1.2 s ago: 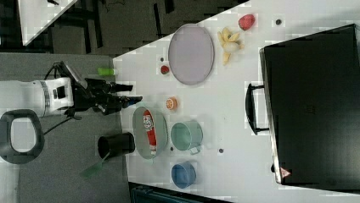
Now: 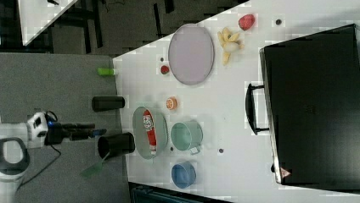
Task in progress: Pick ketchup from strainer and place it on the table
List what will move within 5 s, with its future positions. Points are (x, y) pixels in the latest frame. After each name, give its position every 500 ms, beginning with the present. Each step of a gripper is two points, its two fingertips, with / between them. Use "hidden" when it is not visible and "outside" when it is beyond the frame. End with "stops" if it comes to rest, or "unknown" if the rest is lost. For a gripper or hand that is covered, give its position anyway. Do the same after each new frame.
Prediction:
red ketchup bottle: (150, 131) (150, 131) (150, 131) (149, 130) (148, 129) (146, 128) (118, 122) (141, 104) (165, 87) (188, 71) (197, 85)
black robot gripper: (106, 132)/(95, 126) (118, 140)/(111, 135) (138, 140)/(132, 137) (152, 136)/(146, 134) (153, 135)/(148, 134) (153, 135)/(148, 133) (124, 132)/(118, 129) (146, 116)/(139, 113) (167, 100)/(161, 96) (188, 85)/(182, 81) (200, 97)/(194, 93)

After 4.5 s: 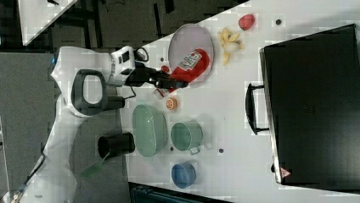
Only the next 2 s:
red ketchup bottle: (187, 70) (197, 84) (206, 98) (212, 108) (215, 114)
black robot gripper: (188, 84)/(181, 80) (200, 96)/(194, 93) (211, 111)/(204, 107) (207, 108)/(197, 102) (195, 93)/(180, 85)

